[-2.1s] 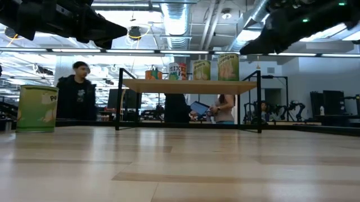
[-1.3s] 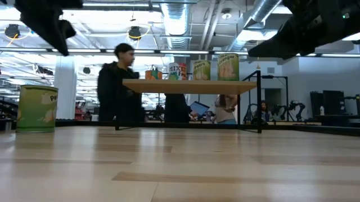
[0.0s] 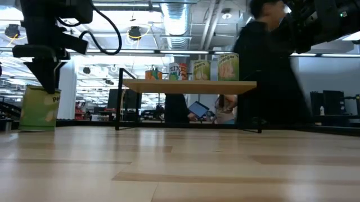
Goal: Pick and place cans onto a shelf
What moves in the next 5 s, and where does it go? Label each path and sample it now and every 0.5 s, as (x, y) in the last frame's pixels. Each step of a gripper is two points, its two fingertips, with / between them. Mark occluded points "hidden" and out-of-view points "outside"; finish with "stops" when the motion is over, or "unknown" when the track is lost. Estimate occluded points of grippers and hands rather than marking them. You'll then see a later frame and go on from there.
green pears can: (39, 109) (56, 109) (68, 102) (72, 99) (109, 94) (157, 98) (175, 117) (177, 119) (175, 119) (167, 118) (155, 112)
robot's left gripper: (54, 92)/(50, 93) (52, 92)/(52, 92) (66, 75)/(66, 75) (68, 73)/(68, 73) (110, 61)/(110, 61) (158, 65)/(158, 65) (170, 69)/(170, 69) (149, 64)/(149, 64) (135, 79)/(135, 79) (128, 87)/(128, 87) (133, 130)/(133, 130)
robot's right gripper: (245, 49)/(245, 49) (245, 49)/(245, 49) (245, 47)/(245, 48) (245, 48)/(245, 48) (245, 48)/(245, 49) (245, 49)/(245, 49) (245, 49)/(245, 50) (238, 53)/(238, 55) (195, 87)/(198, 96) (184, 102)/(186, 112) (167, 110)/(168, 114)

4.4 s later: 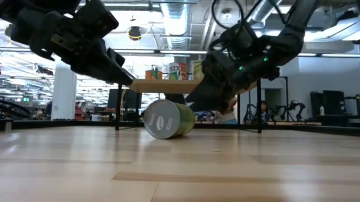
green pears can: (169, 119) (157, 113) (145, 108) (173, 65) (197, 42) (203, 62) (204, 66) stops
robot's left gripper: (130, 82)/(130, 82) (132, 128)/(132, 128) (134, 122)/(134, 122) (131, 84)/(131, 84) (127, 63)/(127, 63) (127, 65)/(127, 65) (127, 66)/(127, 66) (127, 66)/(127, 66) (125, 67)/(125, 67) stops
robot's right gripper: (186, 100)/(188, 109) (171, 110)/(171, 116) (163, 89)/(163, 89) (183, 51)/(183, 52) (201, 19)/(202, 19) (204, 48)/(204, 48) (201, 50)/(202, 50) (202, 32)/(202, 32) (215, 59)/(215, 59) (202, 62)/(202, 62) (201, 46)/(201, 46)

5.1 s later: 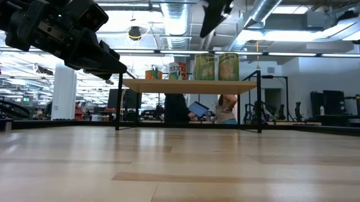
green and red tomato can: hidden hidden hidden hidden hidden (268, 31) (176, 39) (170, 40) (180, 64) stops
robot's left gripper: (124, 69)/(124, 69) (125, 68)/(125, 68) (126, 65)/(126, 65) (126, 65)/(126, 65) (123, 61)/(123, 61) (117, 55)/(117, 55) (122, 57)/(122, 57) (127, 60)/(127, 60) stops
robot's right gripper: (202, 38)/(202, 38) (237, 25)/(237, 26) outside outside outside (276, 5)/(276, 6) (181, 25)/(181, 25) (175, 30)/(175, 30) (185, 54)/(185, 54) (185, 53)/(185, 53) (183, 51)/(182, 52)

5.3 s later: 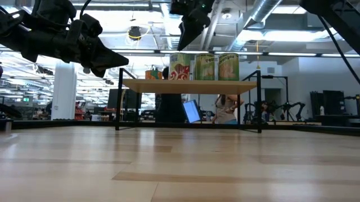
robot's right gripper: (180, 49)/(179, 49) (183, 36)/(183, 36) (183, 54)/(183, 54) (178, 68)/(178, 68) (183, 63)/(183, 63) (204, 42)/(204, 42) (204, 58)/(204, 58) (203, 58)/(203, 58) (202, 57)/(202, 57) (200, 50)/(200, 50) (205, 57)/(205, 57)

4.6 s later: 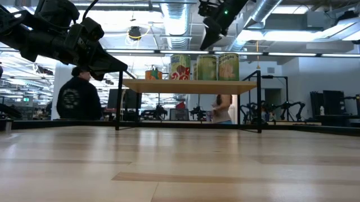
robot's right gripper: (201, 49)/(201, 49) (205, 59)/(205, 59) (204, 59)/(204, 59) (205, 57)/(205, 57) (203, 52)/(204, 52) (215, 51)/(215, 51) (213, 53)/(213, 53) (208, 57)/(208, 57) (192, 47)/(192, 47) (182, 59)/(182, 59) (185, 57)/(185, 57)

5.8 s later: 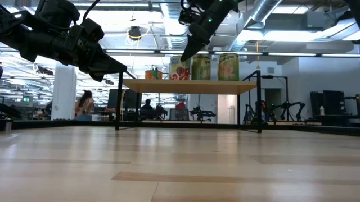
robot's left gripper: (126, 69)/(126, 69) (126, 69)/(126, 69) (126, 69)/(126, 69) (125, 70)/(125, 70) (120, 73)/(120, 73) (98, 74)/(98, 74) (35, 72)/(20, 64) outside outside (22, 75)/(22, 75) (130, 26)/(130, 26)
robot's right gripper: (182, 59)/(182, 59) (181, 58)/(181, 58) (184, 61)/(184, 61) (183, 59)/(183, 59) (154, 59)/(154, 59) (160, 67)/(160, 67) (161, 69)/(161, 69) (161, 69)/(161, 70) (161, 70)/(161, 70) (162, 72)/(162, 72) (163, 72)/(162, 72)

